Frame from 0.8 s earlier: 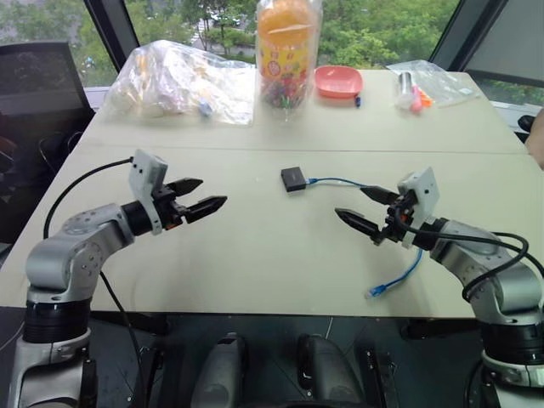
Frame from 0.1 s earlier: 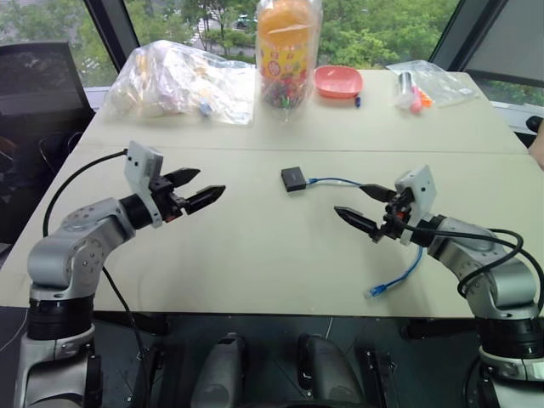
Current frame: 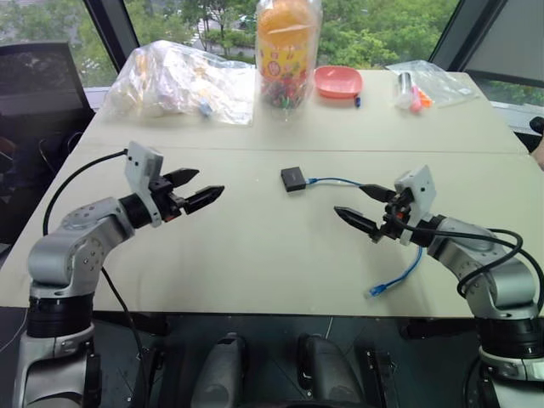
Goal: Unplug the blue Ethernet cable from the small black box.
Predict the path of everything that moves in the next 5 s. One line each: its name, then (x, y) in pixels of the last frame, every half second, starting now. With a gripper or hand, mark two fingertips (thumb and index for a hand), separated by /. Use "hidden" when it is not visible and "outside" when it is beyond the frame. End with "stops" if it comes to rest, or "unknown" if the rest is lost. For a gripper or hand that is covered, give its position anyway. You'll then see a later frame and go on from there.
small black box: (293, 179) (287, 178) (288, 164) (288, 149) (289, 140) (288, 140) (279, 140) (279, 122) (280, 116) stops
blue Ethernet cable: (387, 226) (382, 224) (380, 218) (378, 212) (377, 206) (377, 205) (366, 204) (375, 192) (377, 186) stops
left gripper: (200, 171)/(224, 187) (212, 169)/(225, 193) (213, 159)/(228, 179) (214, 149)/(231, 166) (253, 133)/(267, 141) (280, 128)/(287, 133) (272, 129)/(276, 133) (273, 113)/(276, 111) (273, 107)/(276, 103) stops
right gripper: (359, 186)/(333, 207) (325, 163)/(304, 186) (316, 160)/(305, 174) (308, 157)/(306, 161) (310, 148)/(308, 152) (309, 149)/(307, 153) (335, 150)/(313, 169) (307, 139)/(299, 145) (301, 129)/(297, 130) stops
human hand: outside (538, 165)/(542, 174) (538, 165)/(542, 175) (538, 166)/(542, 176) (538, 160)/(536, 170) (538, 156)/(532, 167) (538, 156)/(532, 167) (534, 154)/(528, 164) (532, 152)/(528, 163) (535, 154)/(531, 165) (539, 156)/(534, 167)

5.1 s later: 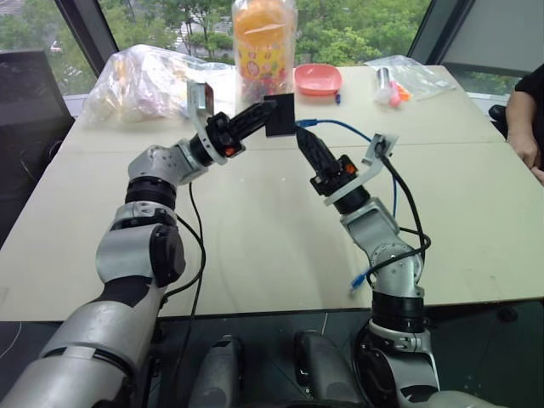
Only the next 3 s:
small black box: (280, 115) (281, 121) (280, 121) (251, 115) (273, 132) (293, 150) (300, 171)
blue Ethernet cable: (373, 184) (376, 188) (382, 189) (413, 200) (419, 213) (413, 224) (412, 226)
left gripper: (273, 106)/(277, 103) (275, 112)/(279, 108) (274, 112)/(278, 109) (244, 106)/(248, 102) (266, 122)/(271, 125) (286, 141)/(294, 148) (289, 153)/(313, 166)
right gripper: (300, 127)/(296, 127) (300, 125)/(296, 123) (301, 125)/(296, 124) (354, 123)/(350, 123) (365, 144)/(360, 146) (371, 154)/(343, 161) (377, 165)/(340, 172)

